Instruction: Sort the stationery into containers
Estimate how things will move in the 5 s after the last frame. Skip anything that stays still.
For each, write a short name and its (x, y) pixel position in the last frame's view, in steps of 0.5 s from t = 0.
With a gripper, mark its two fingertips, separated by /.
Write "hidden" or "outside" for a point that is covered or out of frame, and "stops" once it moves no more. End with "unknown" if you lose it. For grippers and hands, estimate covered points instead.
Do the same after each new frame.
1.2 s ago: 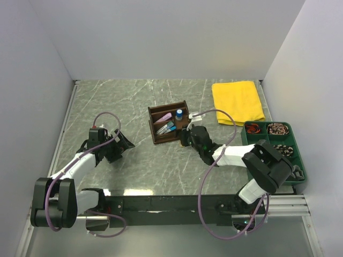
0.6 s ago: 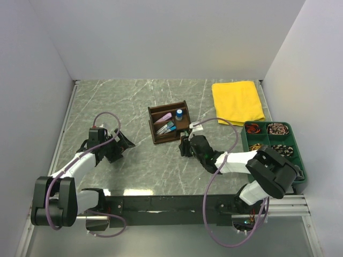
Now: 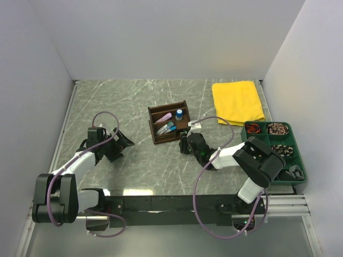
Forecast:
robot's left gripper: (122, 154)/(133, 144) (123, 153)/(133, 142) (123, 153)/(133, 143) (125, 153)/(134, 142) (125, 153)/(135, 142) (125, 153)/(135, 142) (125, 153)/(134, 142) (125, 153)/(135, 142) (127, 155)/(138, 145) (149, 146)/(149, 146) (158, 137)/(158, 137)
robot's right gripper: (180, 143)/(186, 142) (181, 142)/(184, 141) (180, 140)/(184, 139) (182, 131)/(185, 131) (180, 131)/(183, 130) (178, 132)/(185, 130) (183, 139)/(183, 139) (181, 139)/(181, 139) (182, 137)/(182, 137) (192, 135)/(203, 133) (207, 127)/(219, 127)

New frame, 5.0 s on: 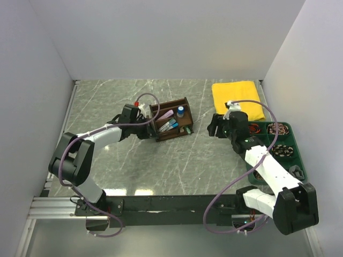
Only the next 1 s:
robot's left gripper: (158, 137)/(158, 137) (152, 123)/(152, 123) (134, 133)/(149, 130)
robot's right gripper: (208, 127)/(220, 128) (214, 128)/(226, 129) (214, 128)/(231, 130)

